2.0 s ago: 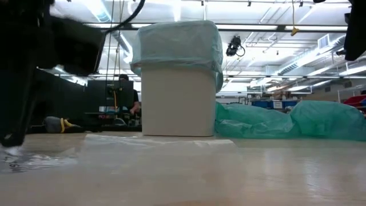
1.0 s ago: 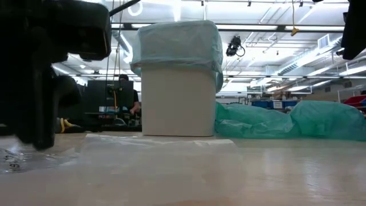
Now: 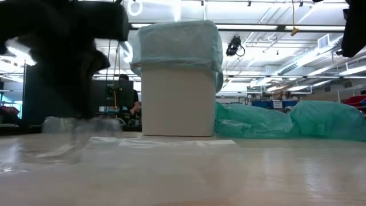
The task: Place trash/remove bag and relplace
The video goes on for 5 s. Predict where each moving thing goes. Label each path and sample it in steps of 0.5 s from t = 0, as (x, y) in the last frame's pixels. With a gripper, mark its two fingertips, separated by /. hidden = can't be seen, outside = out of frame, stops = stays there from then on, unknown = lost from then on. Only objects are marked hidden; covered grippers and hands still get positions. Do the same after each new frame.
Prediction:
clear plastic bag with black print: (79, 137) (125, 72) (172, 7) (175, 17) hidden hidden hidden hidden hidden hidden hidden
clear plastic bag: (162, 149) (162, 149) (162, 149) (162, 149) (162, 149) (162, 149) (162, 149) (162, 149) (165, 146) (182, 58) hidden
robot's left gripper: (92, 118)/(92, 119) (144, 21)/(144, 21) outside (167, 14)/(168, 13) outside outside (116, 100)/(93, 93) (123, 176)/(105, 183) (128, 153)/(128, 153) (181, 57)/(181, 57) outside
robot's right gripper: (347, 35)/(348, 42) (326, 34)/(327, 40) (311, 31)/(313, 37) (309, 29)/(311, 35) (307, 45)/(309, 51) (306, 48)/(309, 56) (307, 48)/(309, 56) (317, 49)/(318, 57) (317, 49)/(317, 58) (308, 51)/(309, 58) (301, 49)/(301, 56)

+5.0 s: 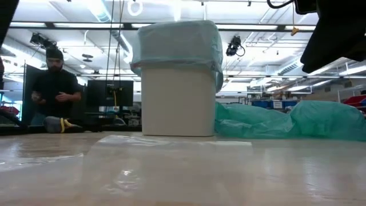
clear plastic bag: (167, 169) (167, 169) (167, 169) (167, 169) (167, 169) (167, 169) (155, 172) (133, 169) (196, 103) hidden hidden
clear plastic bag: (38, 173) (38, 173) (38, 173) (38, 173) (38, 173) (38, 173) (33, 170) (24, 162) (19, 158) stops
robot's left gripper: outside (174, 10)/(174, 10) (175, 28)/(176, 26) outside outside outside outside outside outside outside outside
robot's right gripper: (301, 49)/(301, 56) (299, 47)/(299, 54) (294, 46)/(295, 53) (273, 45)/(273, 55) (185, 67)/(188, 78) (194, 72)/(183, 83) (179, 126)/(160, 134) (211, 186)/(209, 184) (204, 80)/(204, 80) outside (198, 1)/(198, 1)

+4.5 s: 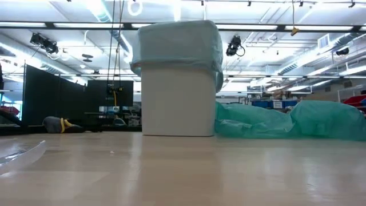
clear plastic bag: (19, 158) (19, 158) (19, 158) (19, 158) (19, 158) (17, 154) (14, 146) (11, 139) (78, 73) (146, 10) hidden
robot's left gripper: outside outside outside outside outside (44, 51)/outside outside outside (92, 87)/(92, 87) outside outside
robot's right gripper: outside (198, 1)/(198, 1) (187, 5)/(192, 10) outside outside outside outside outside outside outside outside

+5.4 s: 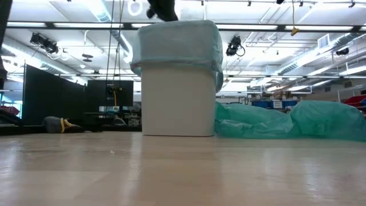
robot's left gripper: (178, 25)/(178, 25) (182, 38)/(183, 36) outside (125, 9)/(129, 3) (126, 45)/(129, 37) (125, 57)/(127, 49) (135, 65)/(137, 57) (137, 63)/(138, 55) (137, 67)/(139, 59) stops
robot's right gripper: outside outside outside outside/(291, 2) outside/(288, 7) outside/(283, 5) stops

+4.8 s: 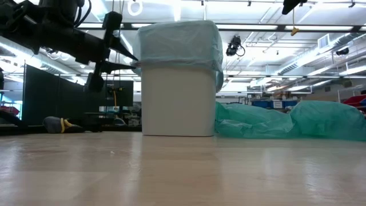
robot's left gripper: (136, 67)/(138, 59) (137, 67)/(138, 62) (144, 42)/(144, 42) (141, 19)/(141, 19) outside outside (112, 25)/(112, 24) (122, 36)/(118, 37) (133, 47)/(130, 51) (136, 45)/(134, 49) (137, 50)/(135, 53)
robot's right gripper: outside/(282, 5) outside/(282, 4) outside/(280, 3) outside/(278, 4) outside/(272, 1) (285, 6)/(282, 14) (282, 21)/(279, 28) (279, 23)/(275, 32) stops

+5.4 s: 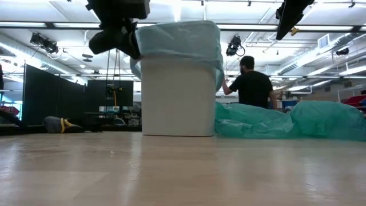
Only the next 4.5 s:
pale green bin liner: (179, 46) (183, 42) (180, 43) (180, 43) (180, 43) (180, 44) (180, 45) (180, 45) (179, 42) (178, 27)
robot's left gripper: (139, 55)/(137, 58) (145, 38)/(145, 38) outside (129, 19)/(128, 20) (128, 36)/(124, 36) (137, 38)/(134, 39) (139, 52)/(135, 54) (140, 49)/(138, 53) (140, 48)/(139, 48) outside

